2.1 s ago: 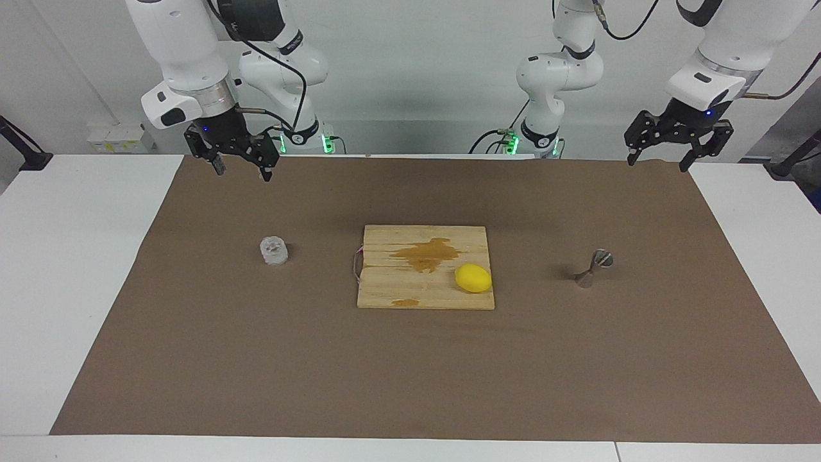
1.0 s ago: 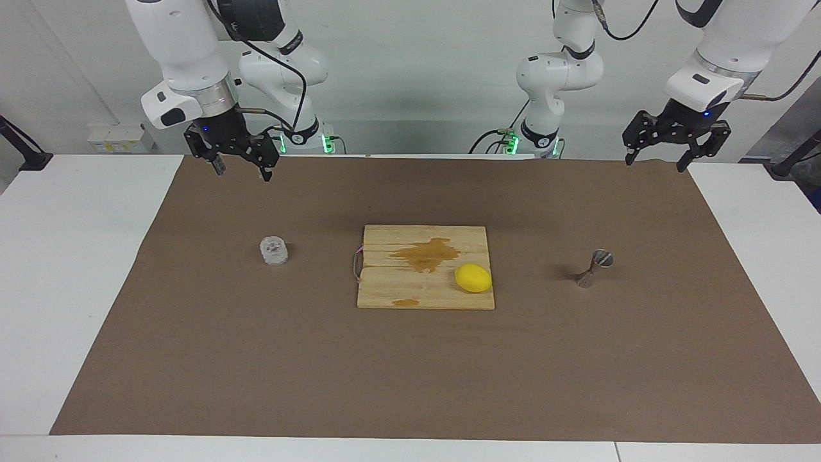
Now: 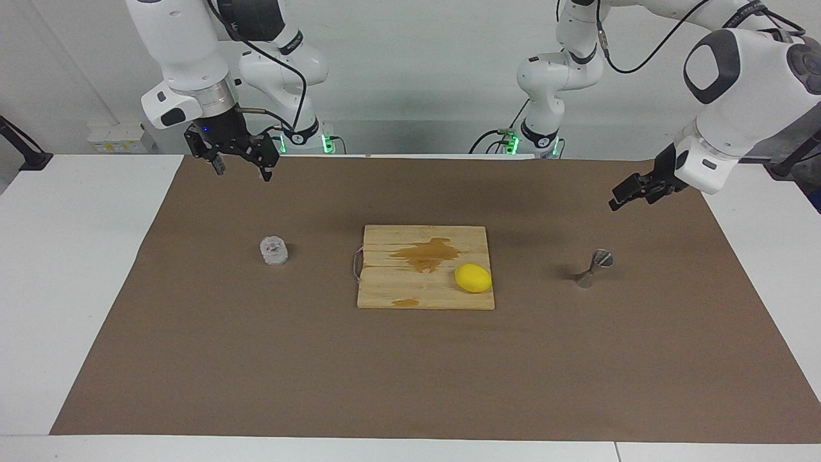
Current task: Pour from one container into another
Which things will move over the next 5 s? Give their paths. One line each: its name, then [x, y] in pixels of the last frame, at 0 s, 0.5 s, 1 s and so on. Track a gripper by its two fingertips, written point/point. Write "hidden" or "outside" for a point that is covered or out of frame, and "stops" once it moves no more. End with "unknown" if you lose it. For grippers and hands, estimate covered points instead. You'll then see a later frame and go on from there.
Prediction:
robot's left gripper: [616, 207]/[649, 200] [638, 232]/[656, 216] [641, 254]/[643, 229] [648, 278]/[638, 249] [630, 286]/[617, 256] [612, 289]/[600, 259] [608, 291]/[595, 260] [607, 291]/[594, 260] [603, 291]/[590, 260] stops

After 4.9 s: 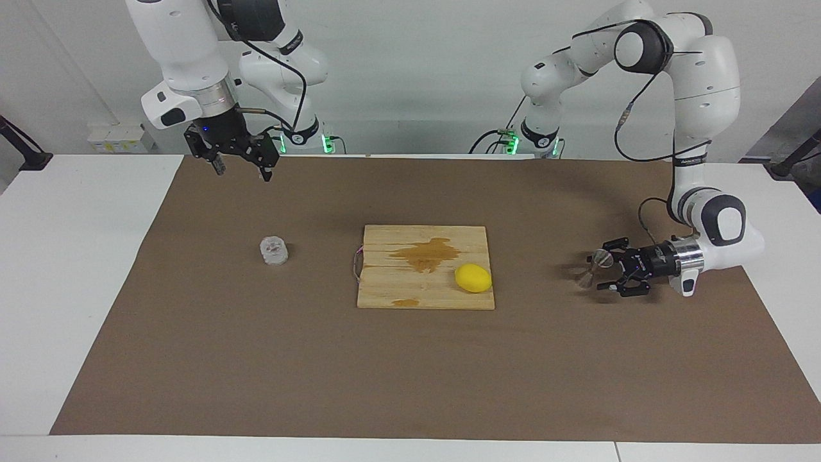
metal jigger: [594, 268] [594, 268] [594, 270] [595, 271] [597, 270] [597, 269] [591, 269] [564, 262] [521, 253] [483, 242] [448, 239]
robot's left gripper: [600, 287]/[589, 262] [598, 285]/[590, 263] [596, 282]/[590, 266] [596, 279]/[591, 267] [596, 276]/[592, 266] [598, 276]/[594, 267] [593, 276]/[588, 266] [566, 269]/[562, 259] [522, 261]/[518, 251] [482, 252]/[477, 243] [444, 248]/[440, 239]

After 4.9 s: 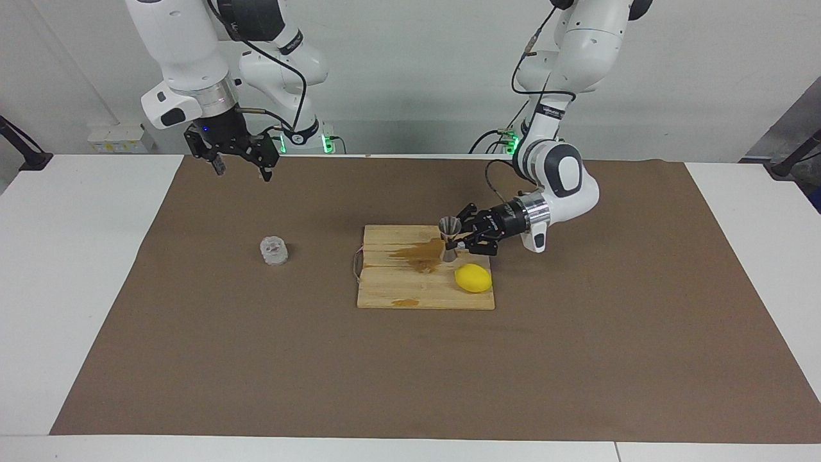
metal jigger: [449, 239] [437, 240] [429, 244] [427, 245] [427, 248] stops
robot's left gripper: [447, 248]/[443, 239] [437, 249]/[433, 242] [427, 253]/[422, 246] [425, 255]/[421, 248] [425, 257]/[421, 251] [425, 258]/[421, 252] [425, 258]/[421, 252] [425, 260]/[421, 253] [427, 262]/[420, 251] [434, 267]/[421, 245] [441, 268]/[425, 244]

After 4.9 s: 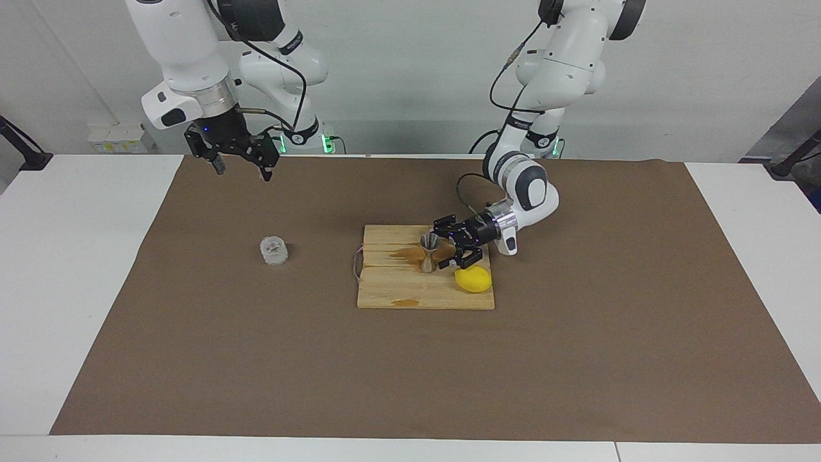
robot's left gripper: [440, 268]/[423, 243] [449, 269]/[431, 246] [465, 267]/[447, 244] [491, 266]/[471, 244] [506, 267]/[488, 245] [523, 267]/[510, 244] [569, 257]/[562, 234] [601, 259]/[602, 237] [621, 257]/[638, 242] [645, 248]/[680, 244] [640, 227]/[685, 230]
robot's right gripper: [224, 172]/[267, 178] [225, 172]/[268, 178] [224, 178]/[270, 175] [223, 196]/[265, 179] [230, 216]/[262, 190] [239, 226]/[265, 197] [242, 238]/[264, 209] [256, 248]/[274, 219] [258, 256]/[272, 227] [263, 259]/[277, 231] [268, 264]/[282, 236]

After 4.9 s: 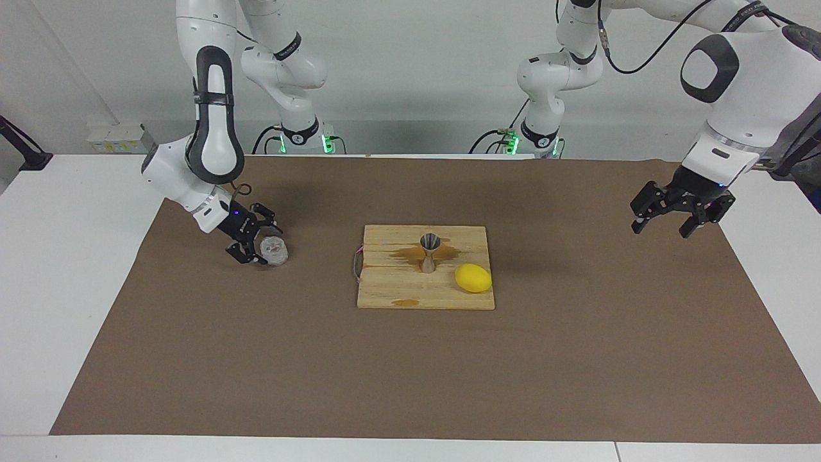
small clear cup: [273, 250] [273, 250] [275, 250] [277, 250] [279, 249] [283, 248] [296, 245] [316, 241] [339, 238] [361, 230] [379, 224]
robot's left gripper: [639, 230]/[683, 233] [631, 203]/[679, 207] [624, 188]/[672, 193] [621, 189]/[669, 194] [621, 189]/[669, 194] [625, 189]/[673, 194] [626, 189]/[674, 193] [634, 183]/[680, 186] stops
robot's right gripper: [267, 263]/[281, 235] [267, 266]/[282, 239] [275, 269]/[289, 242] [277, 269]/[290, 243] [281, 266]/[290, 248] [284, 266]/[292, 249] [299, 262]/[307, 245] [322, 258]/[331, 241] [338, 256]/[347, 239] [360, 248]/[369, 231] [376, 241]/[385, 225]

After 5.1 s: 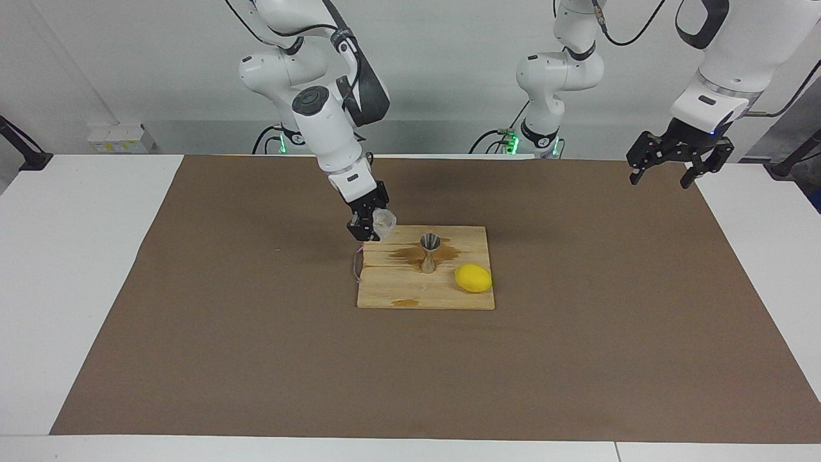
small clear cup: [382, 223] [392, 228] [400, 232] [408, 235] stops
robot's right gripper: [377, 242]/[385, 226] [385, 247]/[393, 231] [391, 251]/[398, 234] [398, 252]/[404, 236] [401, 253]/[407, 237] [402, 257]/[408, 241] [398, 256]/[403, 241] [404, 254]/[408, 239] stops

